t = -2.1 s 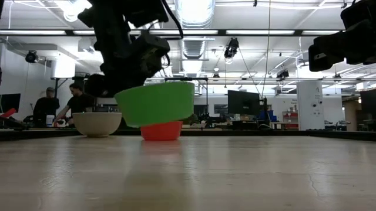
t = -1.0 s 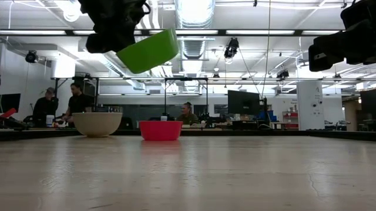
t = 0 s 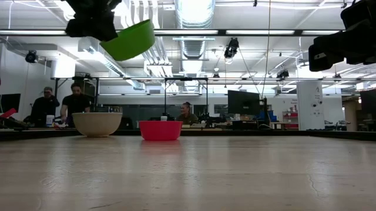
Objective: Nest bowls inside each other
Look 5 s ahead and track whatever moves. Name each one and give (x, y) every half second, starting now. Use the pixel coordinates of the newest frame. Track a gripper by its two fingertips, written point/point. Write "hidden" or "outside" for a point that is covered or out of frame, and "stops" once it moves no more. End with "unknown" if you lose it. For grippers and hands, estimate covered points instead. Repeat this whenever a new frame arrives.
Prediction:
green bowl: (129, 41) (119, 47) (121, 58) (117, 63) (111, 77) (109, 79) (105, 81) (100, 88) (101, 93) (102, 97) (103, 103)
left gripper: (106, 46)/(110, 43) (103, 49)/(108, 47) (104, 59)/(109, 58) (100, 64)/(105, 63) (92, 76)/(96, 73) (89, 78)/(93, 75) (85, 80)/(90, 77) (81, 87)/(85, 84) (82, 94)/(86, 90) (84, 98)/(88, 94) (84, 104)/(88, 101)

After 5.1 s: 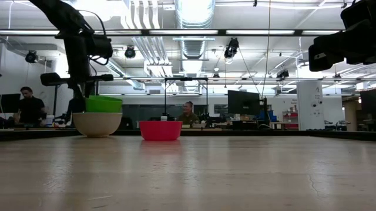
green bowl: (103, 105) (102, 107) (101, 109) (100, 111) (99, 113) (99, 114) (98, 115) (98, 117) (98, 116) (98, 118) (98, 122)

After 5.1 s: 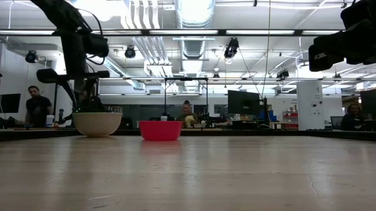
left gripper: (76, 106)/(89, 104) (77, 100)/(89, 96) (71, 86)/(83, 82) (64, 76)/(76, 70) (61, 65)/(71, 57) (67, 50)/(73, 40) (79, 31)/(80, 19) (90, 13)/(86, 1) (91, 6)/(83, 0) (94, 10)/(83, 1) (97, 14)/(82, 3)

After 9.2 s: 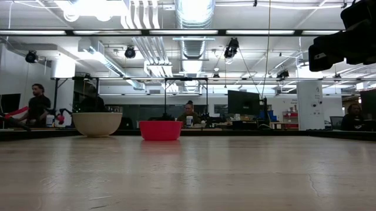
green bowl: hidden hidden hidden hidden hidden hidden hidden (58, 30) (83, 45) (99, 64) (107, 73)
left gripper: outside outside outside outside outside outside outside (19, 23)/(26, 20) (51, 42)/(58, 39) (76, 61)/(82, 59) (88, 70)/(93, 69)

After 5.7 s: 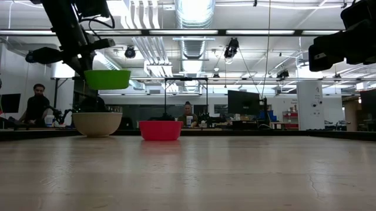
green bowl: (107, 79) (101, 84) (98, 88) (98, 89) (96, 93) (98, 101) (100, 107) (96, 108) (96, 111) (96, 114) (96, 116)
left gripper: (86, 79)/(90, 77) (80, 84)/(85, 82) (77, 88)/(82, 85) (78, 90)/(82, 87) (77, 94)/(81, 91) (79, 102)/(83, 99) (81, 108)/(85, 105) (77, 110)/(82, 107) (77, 112)/(81, 109) (77, 112)/(82, 109) (77, 110)/(84, 108)

